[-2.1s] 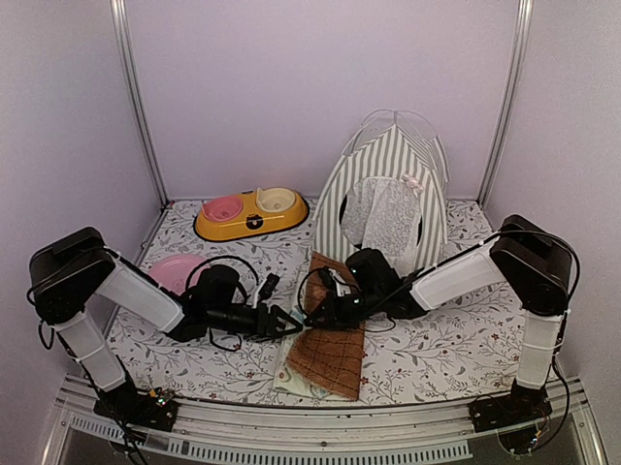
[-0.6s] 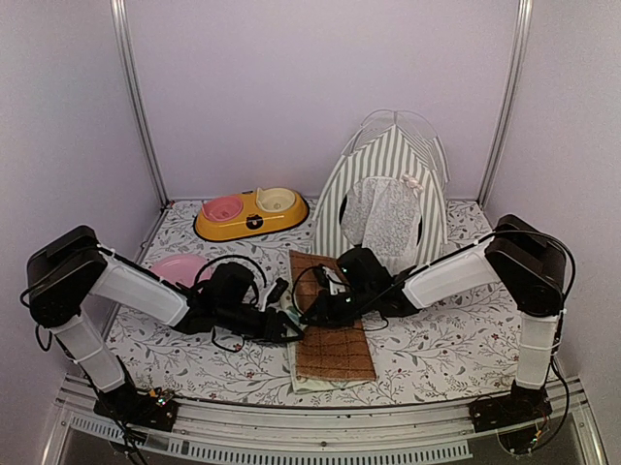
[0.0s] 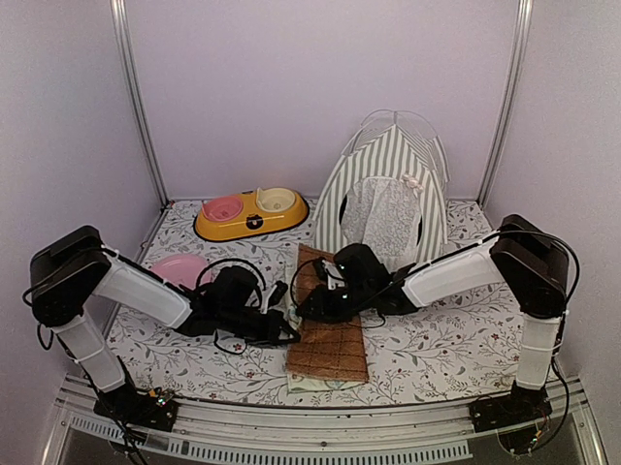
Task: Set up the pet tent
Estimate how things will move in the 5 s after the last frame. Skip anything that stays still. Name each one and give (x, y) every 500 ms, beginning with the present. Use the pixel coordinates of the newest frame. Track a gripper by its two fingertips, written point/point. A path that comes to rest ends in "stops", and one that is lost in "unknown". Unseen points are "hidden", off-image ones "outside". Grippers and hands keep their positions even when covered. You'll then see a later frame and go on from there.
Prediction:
brown and avocado-print mat: (325, 320) (308, 304) (292, 284) (287, 272) (286, 271) (289, 275) (292, 279) (293, 281) (294, 284) (307, 289) (322, 294)
robot's left gripper: (298, 339)/(298, 339) (280, 325)/(281, 325) (263, 305)/(264, 305) (263, 297)/(263, 298) (258, 294)/(259, 294) (261, 299)/(261, 299) (264, 306)/(264, 306) (263, 308)/(263, 308) (260, 304)/(261, 304) (269, 308)/(270, 308) (287, 312)/(287, 312)
robot's right gripper: (297, 312)/(304, 313) (321, 253)/(350, 255) (359, 240)/(391, 244) (356, 217)/(385, 224) (371, 215)/(372, 216) (363, 192)/(363, 192) (347, 211)/(348, 211) (348, 211)/(348, 212) (353, 209)/(353, 210) stops

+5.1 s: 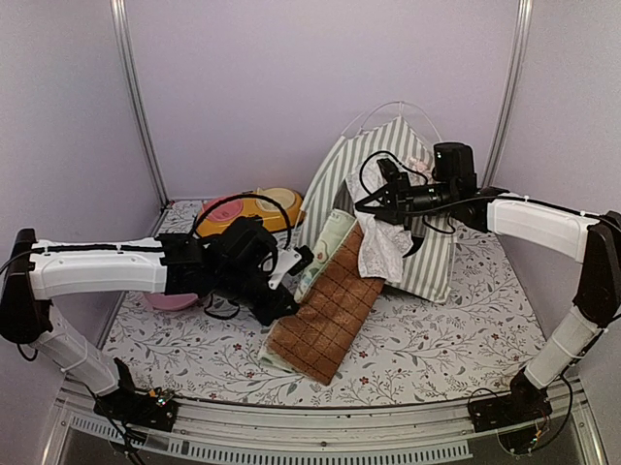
green and white striped pet tent: (378, 206) (372, 217) (368, 224) (367, 226) (367, 224) (361, 234) stops
brown and avocado-print mat: (326, 295) (344, 290) (355, 281) (354, 271) (353, 271) (343, 288) (340, 295) (335, 298) (348, 291) (357, 286) (361, 286)
robot's left gripper: (296, 310)/(296, 310) (322, 289)/(323, 289) (332, 262)/(335, 262) (319, 238)/(336, 242) (295, 244)/(316, 247) (279, 257)/(298, 259) (275, 216)/(296, 221) (282, 213)/(301, 221) (300, 225)/(301, 226) (308, 236)/(309, 236) (306, 236)/(307, 236)
robot's right gripper: (356, 209)/(356, 209) (349, 231)/(349, 231) (338, 258)/(338, 258) (337, 256)/(347, 260) (333, 252)/(350, 257) (332, 284)/(353, 282) (327, 301)/(348, 292) (324, 306)/(344, 291) (332, 288)/(353, 273) (375, 246)/(406, 238) (407, 264)/(435, 260)

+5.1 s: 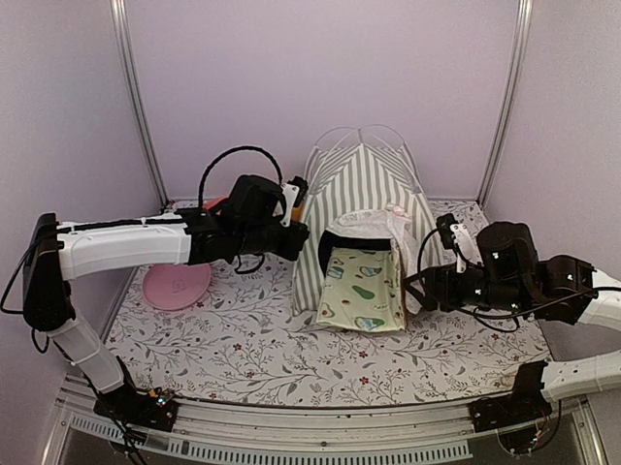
green and white striped pet tent: (365, 232) (370, 234) (374, 235) (376, 236) (377, 236) (373, 238) (356, 241) (344, 242) (332, 248) (334, 245) (337, 240)
brown and avocado-print mat: (363, 286) (379, 283) (386, 282) (390, 278) (390, 269) (388, 262) (371, 262) (361, 264) (349, 269) stops
robot's left gripper: (306, 236)/(307, 236) (314, 239)/(315, 240) (326, 245)/(326, 245) (333, 248)/(333, 249) (352, 253)/(352, 254) (364, 263)/(365, 263) (361, 272)/(361, 273) (342, 273)/(342, 273) (315, 257)/(324, 266) (320, 180)/(342, 186) (344, 197)/(345, 197)
robot's right gripper: (404, 283)/(429, 277) (415, 328)/(438, 326) (422, 319)/(440, 327) (428, 302)/(438, 312) (415, 293)/(415, 294) (428, 269)/(428, 269) (406, 270)/(407, 271) (397, 266)/(397, 267) (382, 283)/(383, 283) (380, 284)/(381, 284) (365, 282)/(365, 283)

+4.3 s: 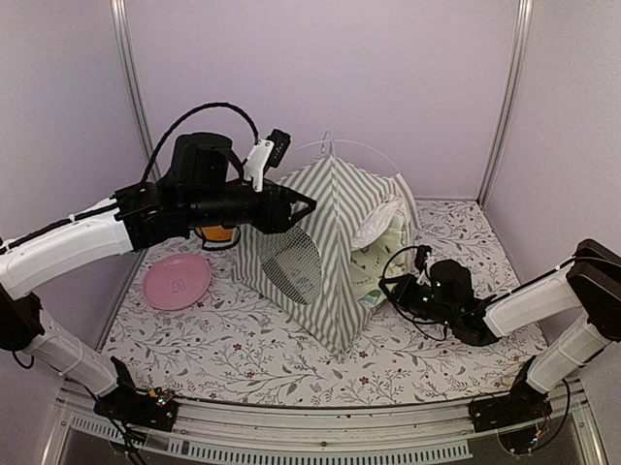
green and white striped pet tent: (332, 248) (336, 242) (340, 239) (342, 240) (341, 241) (341, 241) (340, 241) (339, 241) (335, 242) (333, 242) (339, 243)
robot's left gripper: (299, 200)/(315, 207) (332, 201)/(346, 206) (360, 202)/(361, 202) (347, 205)/(348, 205) (347, 205)/(347, 205) (348, 207)/(348, 207) (348, 207)/(349, 207) (356, 208)/(357, 208) (340, 202)/(341, 202) (329, 201)/(330, 201) (335, 206)/(336, 206)
robot's right gripper: (382, 282)/(382, 283) (375, 283)/(375, 284) (364, 284)/(364, 284) (367, 288)/(374, 292) (372, 280)/(381, 285) (372, 288)/(384, 292) (382, 288)/(393, 292) (372, 281)/(372, 281) (372, 273)/(391, 276) (412, 250)/(428, 252) (390, 270)/(408, 267)

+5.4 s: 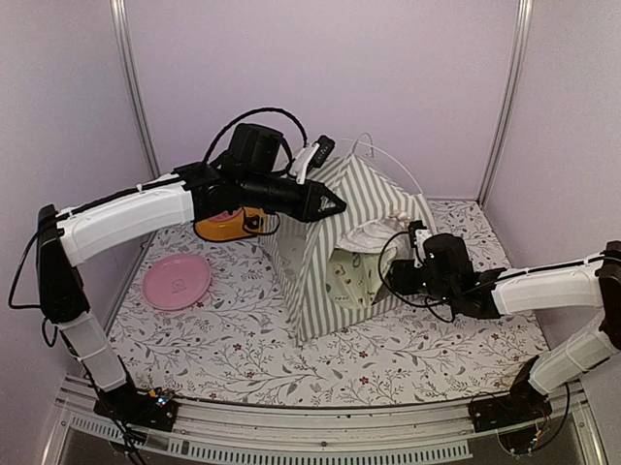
robot's left gripper: (343, 207)/(344, 208) (337, 203)/(338, 203) (331, 196)/(331, 196) (333, 197)/(334, 197) (335, 197)/(335, 197) (335, 197)/(336, 197) (341, 197)/(342, 198) stops
robot's right gripper: (385, 268)/(406, 266) (398, 259)/(398, 259) (400, 233)/(401, 233) (371, 248)/(375, 247) (401, 246)/(420, 245) (409, 260)/(419, 261) (403, 254)/(403, 254) (395, 261)/(406, 263) (413, 234)/(423, 237) (379, 266)/(388, 267) (395, 261)/(406, 261)

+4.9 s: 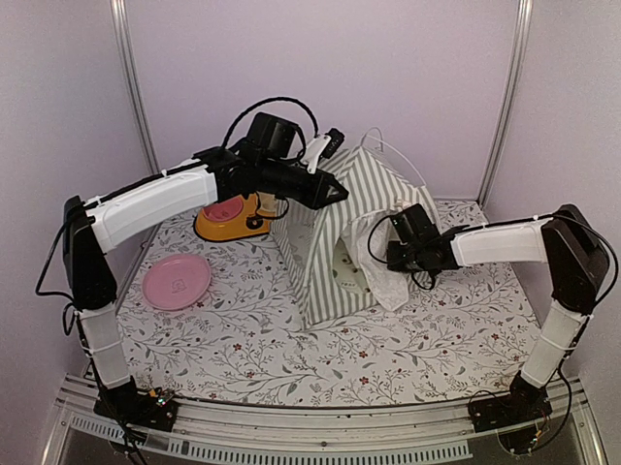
green and white striped pet tent: (352, 235) (353, 233) (362, 235) (377, 237) (376, 238) (376, 236) (379, 229) (402, 228) (406, 223) (403, 216) (403, 215)
brown and avocado-print mat: (353, 265) (354, 264) (363, 265) (377, 268) (376, 270) (376, 268) (380, 260) (400, 258) hidden hidden hidden
robot's left gripper: (344, 196)/(344, 196) (344, 195)/(344, 195) (340, 191)/(341, 191) (347, 190)/(348, 190) (353, 192)/(353, 192) (353, 190)/(354, 191) (364, 182)/(364, 182) (383, 179)/(383, 179) (370, 166)/(385, 171) (334, 161)/(352, 165) (279, 206)/(300, 206)
robot's right gripper: (394, 256)/(405, 256) (379, 267)/(401, 266) (380, 253)/(405, 254) (377, 263)/(404, 263) (359, 277)/(391, 277) (373, 261)/(376, 261) (398, 216)/(399, 216) (416, 241)/(416, 241) (403, 263)/(427, 266) (426, 235)/(456, 243) (402, 235)/(433, 240)

